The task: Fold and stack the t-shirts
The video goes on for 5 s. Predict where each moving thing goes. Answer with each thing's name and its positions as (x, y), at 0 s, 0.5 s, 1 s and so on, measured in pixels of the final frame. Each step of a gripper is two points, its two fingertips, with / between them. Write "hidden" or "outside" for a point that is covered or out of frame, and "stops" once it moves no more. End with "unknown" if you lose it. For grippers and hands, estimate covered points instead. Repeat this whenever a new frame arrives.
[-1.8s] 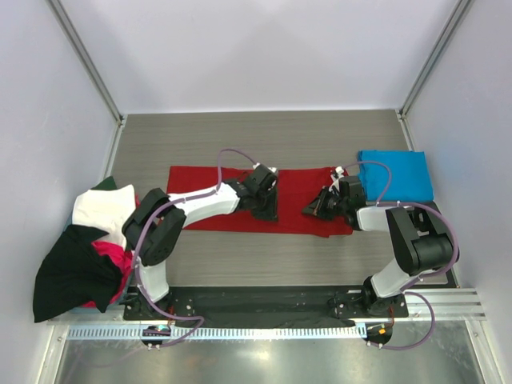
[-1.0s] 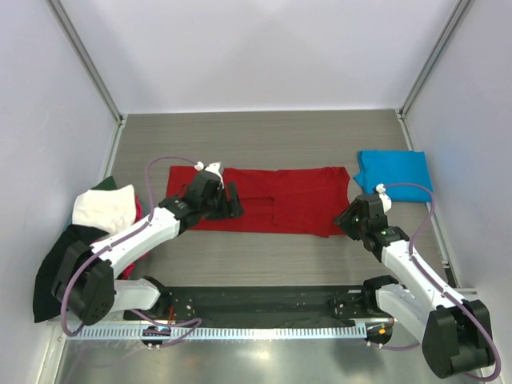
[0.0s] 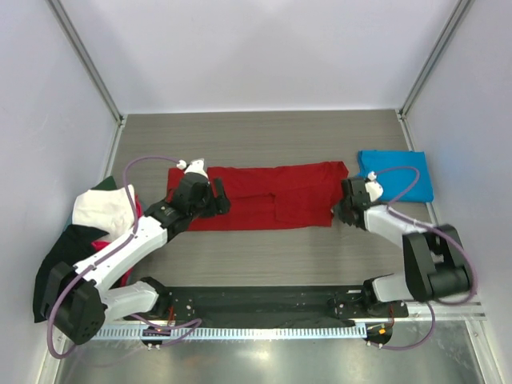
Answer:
red t-shirt: (258, 197) (251, 179) (248, 172) (249, 172) (250, 172) (252, 173) (270, 183) (276, 189) stops
robot's left gripper: (210, 206)/(229, 203) (208, 206)/(227, 203) (228, 216)/(243, 220) (226, 224)/(237, 229) (225, 227)/(230, 229) (231, 228)/(231, 228) (294, 239)/(295, 240) (293, 219)/(319, 229) (222, 214)/(247, 213) (206, 230)/(226, 225) (212, 232)/(228, 228)
robot's right gripper: (336, 212)/(336, 212) (301, 126)/(308, 132) (318, 160)/(328, 167) (325, 175)/(335, 182) (326, 179)/(336, 185) (328, 180)/(338, 187) (339, 179)/(349, 187) (347, 188)/(356, 194) (306, 231)/(314, 236) (283, 255)/(292, 259) (288, 258)/(297, 263)

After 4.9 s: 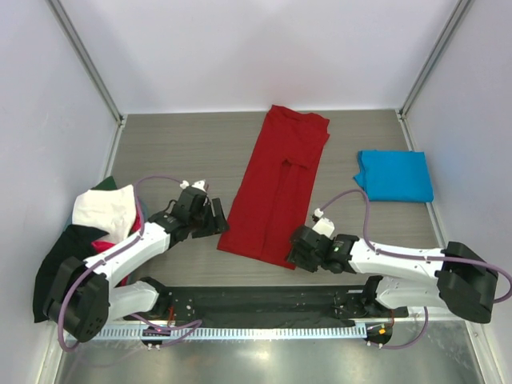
red t-shirt: (276, 189) (276, 189) (276, 189) (276, 189) (276, 189) (279, 181) (283, 171) (287, 160) (288, 157) stops
robot's left gripper: (212, 230)/(228, 227) (214, 235)/(229, 232) (217, 235)/(226, 233) (218, 242)/(225, 240) (222, 245)/(222, 245) (228, 233)/(228, 233) (250, 184)/(250, 184) (255, 155)/(255, 155) (259, 150)/(259, 150) (255, 149)/(268, 141) (240, 171)/(254, 165)
robot's right gripper: (286, 259)/(296, 263) (293, 262)/(302, 266) (294, 263)/(294, 263) (295, 264)/(295, 264) (296, 264)/(296, 264) (298, 247)/(298, 247) (321, 205)/(321, 205) (322, 177)/(322, 177) (320, 162)/(320, 162) (319, 153)/(332, 161) (318, 186)/(328, 193)

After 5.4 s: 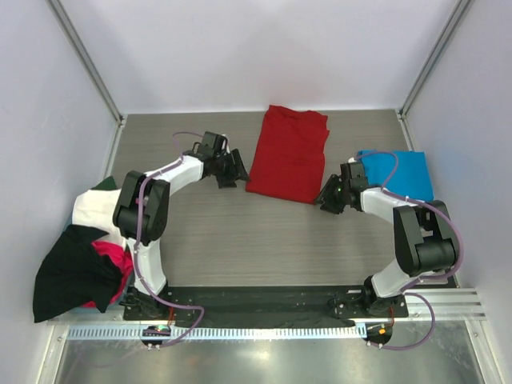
red t-shirt: (289, 155) (289, 155) (289, 155) (289, 155) (285, 161) (282, 170) (280, 172) (281, 166) (282, 160) stops
robot's left gripper: (237, 185)/(249, 179) (238, 189)/(249, 184) (244, 188)/(253, 184) (247, 191)/(250, 189) (247, 196)/(247, 196) (242, 218)/(242, 218) (244, 187)/(244, 187) (249, 157)/(249, 157) (248, 139)/(248, 139) (244, 132)/(255, 122) (237, 141)/(251, 131)
robot's right gripper: (314, 202)/(321, 207) (314, 200)/(316, 202) (315, 201)/(315, 201) (315, 201)/(315, 201) (315, 203)/(315, 203) (319, 215)/(319, 215) (321, 184)/(321, 184) (317, 156)/(317, 156) (316, 141)/(316, 141) (303, 129)/(317, 139) (310, 135)/(322, 142)

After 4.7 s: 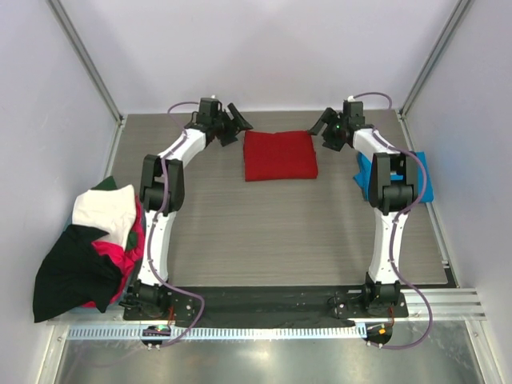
red t-shirt: (280, 156) (280, 156) (280, 156) (280, 155) (280, 158) (304, 166) (362, 172) (399, 180) (398, 178) (397, 176) (393, 178)
robot's left gripper: (239, 138)/(252, 127) (238, 143)/(252, 133) (242, 147)/(254, 138) (251, 142)/(254, 140) (251, 146)/(251, 146) (266, 148)/(266, 148) (346, 161)/(346, 161) (375, 169)/(376, 169) (379, 154)/(379, 154) (365, 154)/(366, 154) (338, 142)/(356, 138)
robot's right gripper: (308, 134)/(322, 144) (307, 135)/(320, 143) (298, 137)/(309, 143) (300, 137)/(305, 140) (298, 144)/(299, 144) (318, 138)/(319, 138) (404, 150)/(404, 150) (438, 165)/(438, 166) (437, 163)/(437, 163) (429, 152)/(430, 154) (424, 151)/(433, 163)

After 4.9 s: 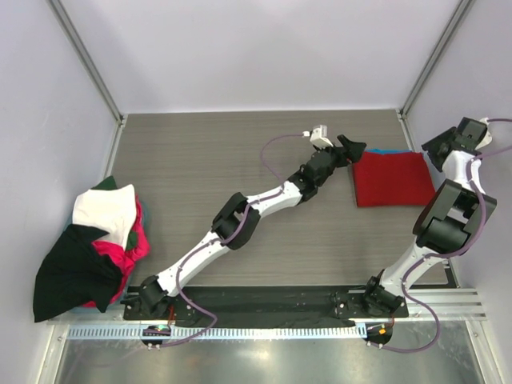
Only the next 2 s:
robot's left gripper: (346, 147)/(363, 142) (310, 128)/(329, 121) (252, 160)/(273, 151) (212, 197)/(236, 191) (203, 206)/(227, 203)
robot's right gripper: (426, 150)/(435, 162) (405, 137)/(417, 147) (337, 146)/(358, 153) (290, 188)/(316, 186) (296, 204)/(321, 204)

